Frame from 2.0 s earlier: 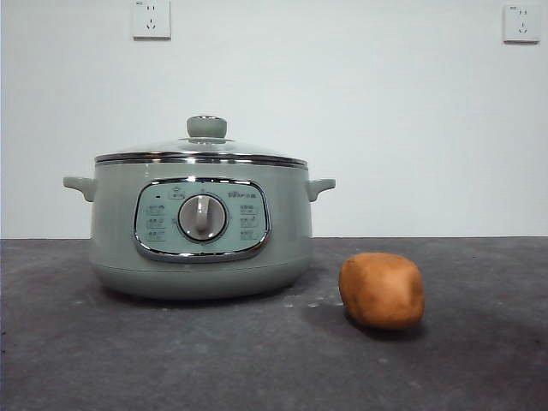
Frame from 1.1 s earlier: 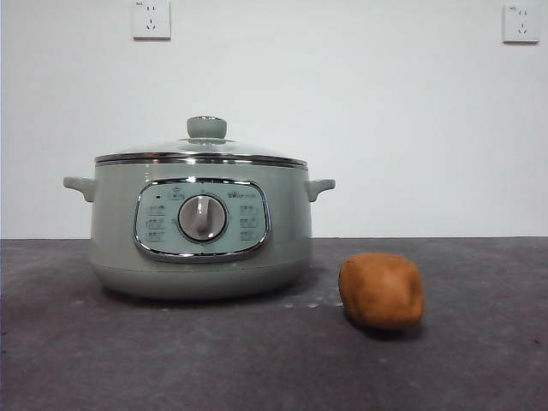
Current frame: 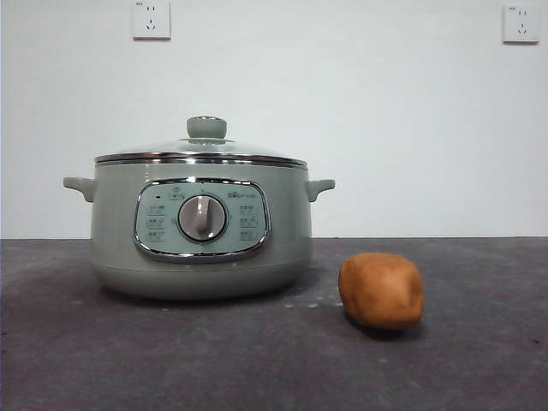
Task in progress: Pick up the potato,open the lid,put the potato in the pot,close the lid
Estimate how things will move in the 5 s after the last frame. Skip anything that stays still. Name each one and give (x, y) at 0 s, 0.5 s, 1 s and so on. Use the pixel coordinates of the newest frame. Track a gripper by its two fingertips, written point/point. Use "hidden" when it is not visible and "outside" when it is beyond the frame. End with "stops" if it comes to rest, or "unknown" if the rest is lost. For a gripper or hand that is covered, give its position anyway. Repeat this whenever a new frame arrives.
orange-brown potato: (381, 290) (381, 290) (381, 290) (381, 290) (382, 280) (382, 218) (473, 5) (498, 0) (502, 0) (505, 0) (474, 4)
glass pot lid with knob: (202, 147) (202, 147) (202, 147) (202, 147) (202, 147) (202, 147) (202, 147) (202, 147) (202, 147) (201, 143) (173, 102)
left gripper: outside outside outside outside outside outside (83, 22)/(141, 4) (167, 111)/(224, 97) (185, 139)/(236, 132) (188, 130)/(224, 128) (183, 113)/(220, 110)
right gripper: outside outside outside (344, 222)/(428, 239) (347, 274)/(419, 273) (352, 208)/(410, 202) outside outside outside outside outside

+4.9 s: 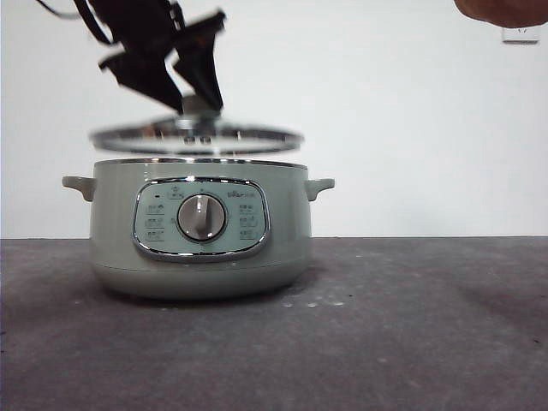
orange-brown potato: (505, 0) (397, 13) (261, 71) (209, 172) hidden hidden hidden hidden hidden hidden hidden
glass pot lid with knob: (197, 132) (112, 28) (31, 44) (2, 30) (2, 29) (3, 28) (17, 20) (79, 41) (184, 116) (195, 137) (199, 144)
left gripper: (183, 113)/(220, 110) outside outside outside outside outside outside outside (170, 95)/(209, 92) (182, 123)/(219, 121) (187, 133)/(224, 131)
right gripper: outside (364, 0)/(430, 9) (241, 55)/(288, 71) (185, 164)/(224, 168) (179, 175)/(234, 181) (188, 117)/(250, 126) outside outside outside outside outside

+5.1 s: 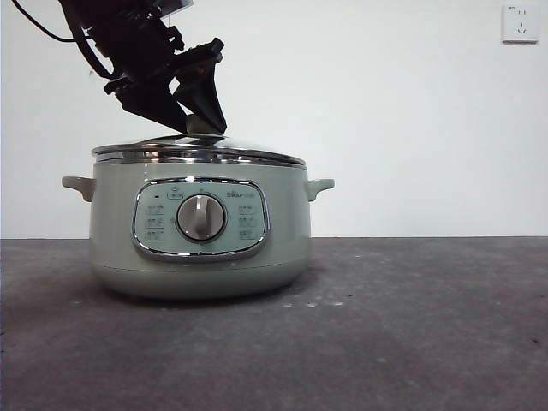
left gripper: (188, 134)/(224, 132) (188, 136)/(224, 134) (185, 109)/(224, 101) outside outside outside outside outside outside outside outside

